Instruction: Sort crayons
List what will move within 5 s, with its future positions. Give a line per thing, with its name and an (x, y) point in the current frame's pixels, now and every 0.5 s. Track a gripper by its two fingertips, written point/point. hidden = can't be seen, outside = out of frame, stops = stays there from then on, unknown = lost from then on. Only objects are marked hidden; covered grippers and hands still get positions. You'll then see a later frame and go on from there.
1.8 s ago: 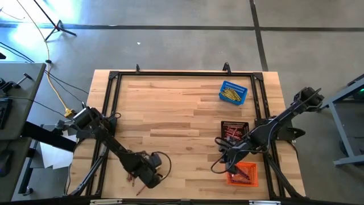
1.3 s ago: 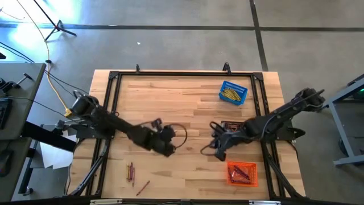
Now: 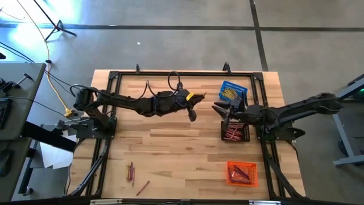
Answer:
yellow crayon: (204, 95) (205, 97) (207, 98) (208, 99) (210, 97) (231, 83) (230, 93) hidden hidden (230, 93) (230, 93)
robot's left gripper: (204, 96)/(204, 96) (206, 95)/(206, 95) (207, 99)/(207, 99) (207, 100)/(207, 100) (207, 100)/(207, 101) (207, 99)/(208, 102) (207, 106)/(208, 108) (181, 119)/(182, 121) (153, 156)/(155, 157) (146, 184)/(148, 185) (146, 189)/(148, 190)
robot's right gripper: (213, 107)/(214, 104) (209, 108)/(210, 104) (202, 106)/(204, 101) (200, 104)/(202, 101) (204, 98)/(204, 97) (228, 85)/(229, 84) (231, 88)/(232, 87) (218, 95)/(219, 94) (209, 114)/(210, 111) (207, 117)/(208, 115) (205, 124)/(205, 122)

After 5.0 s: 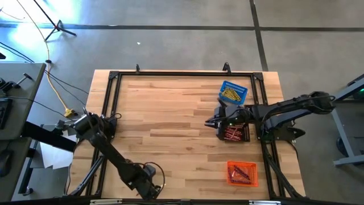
pink crayon: (143, 188) (143, 188) (143, 189) (144, 188) hidden hidden (208, 117) (210, 114) (211, 113) (215, 115) (221, 118)
robot's left gripper: (146, 189)/(148, 190) (144, 185)/(146, 186) (144, 186)/(146, 187) (147, 182)/(147, 182) (172, 149)/(172, 149) (189, 128)/(189, 128) (206, 117)/(206, 117) (212, 113)/(212, 113) stops
robot's right gripper: (205, 124)/(205, 122) (204, 128)/(204, 126) (204, 129)/(204, 127) (204, 130)/(205, 128) (205, 133)/(205, 131) (203, 131)/(203, 129) (218, 117)/(218, 115) (220, 120)/(221, 118) (210, 120)/(212, 115) (207, 116)/(208, 112) (209, 113)/(209, 113)

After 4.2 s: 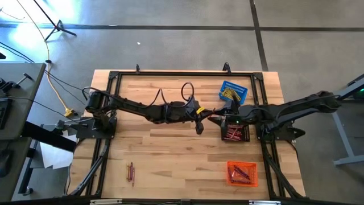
pink crayon: (212, 113) (218, 116) (223, 119) (232, 130) (231, 133) stops
robot's left gripper: (213, 112)/(213, 112) (213, 112)/(213, 112) (212, 111)/(213, 113) (204, 119)/(205, 122) (171, 142)/(173, 144) (142, 170)/(145, 172) (127, 183)/(130, 184) (130, 182)/(133, 182) (131, 183)/(135, 183) (136, 186)/(136, 187) (163, 152)/(163, 152)
robot's right gripper: (209, 118)/(210, 113) (207, 113)/(208, 113) (213, 111)/(213, 111) (235, 132)/(236, 131) (235, 136)/(237, 133) (233, 133)/(235, 130) (230, 126)/(233, 122) (229, 125)/(231, 121) (228, 124)/(231, 120) (228, 124)/(231, 120) (219, 125)/(221, 121)

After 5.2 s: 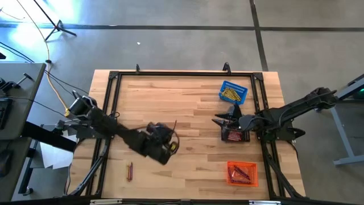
pink crayon: (173, 129) (184, 121) (193, 114) (195, 115) (197, 116) (198, 116) (212, 118) (221, 122) (222, 124) (231, 131) (233, 132)
robot's left gripper: (173, 131)/(173, 131) (190, 115)/(190, 115) (194, 116)/(194, 116) (197, 119)/(197, 119) (197, 119)/(197, 119) (197, 118)/(198, 119) (195, 118)/(198, 121) (190, 120)/(192, 123) (183, 134)/(185, 137) (153, 163)/(156, 164) (130, 167)/(134, 168)
robot's right gripper: (213, 120)/(215, 116) (201, 115)/(203, 111) (196, 116)/(198, 111) (196, 115)/(198, 109) (196, 116)/(197, 112) (196, 115)/(196, 115) (204, 112)/(204, 112) (230, 129)/(230, 129) (229, 131)/(230, 128) (213, 128)/(213, 124) (211, 119)/(212, 115)

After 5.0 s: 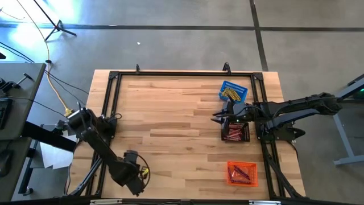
purple crayon: hidden hidden hidden hidden hidden hidden hidden (166, 136) (183, 125) (196, 125) (198, 125)
robot's left gripper: (130, 167)/(134, 168) (130, 159)/(134, 160) (132, 162)/(135, 163) (134, 170)/(137, 171) (132, 172)/(136, 173) (134, 172)/(135, 172) (144, 155)/(144, 155) (166, 135)/(166, 135) (186, 123)/(186, 123) (197, 126)/(197, 126) (198, 126)/(198, 126)
robot's right gripper: (211, 119)/(213, 115) (211, 119)/(213, 115) (211, 119)/(213, 115) (211, 119)/(213, 115) (211, 119)/(212, 116) (207, 125)/(209, 122) (207, 131)/(207, 127) (213, 133)/(213, 129) (208, 120)/(209, 116) (204, 123)/(205, 119) (200, 127)/(200, 121)

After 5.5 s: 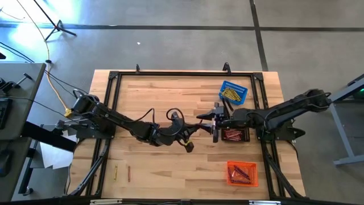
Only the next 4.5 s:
purple crayon: (200, 124) (200, 124) (207, 123) hidden hidden (232, 173) stops
robot's left gripper: (199, 126)/(199, 126) (199, 124)/(199, 125) (199, 129)/(200, 133) (195, 137)/(196, 141) (193, 139)/(194, 143) (168, 163)/(170, 167) (131, 174)/(135, 175) (127, 174)/(131, 175) (128, 171)/(132, 171) (127, 171)/(131, 172)
robot's right gripper: (196, 124)/(197, 118) (195, 122)/(196, 121) (201, 122)/(201, 121) (228, 157)/(228, 157) (240, 170)/(240, 168) (236, 169)/(236, 166) (223, 157)/(222, 153) (219, 150)/(219, 146) stops

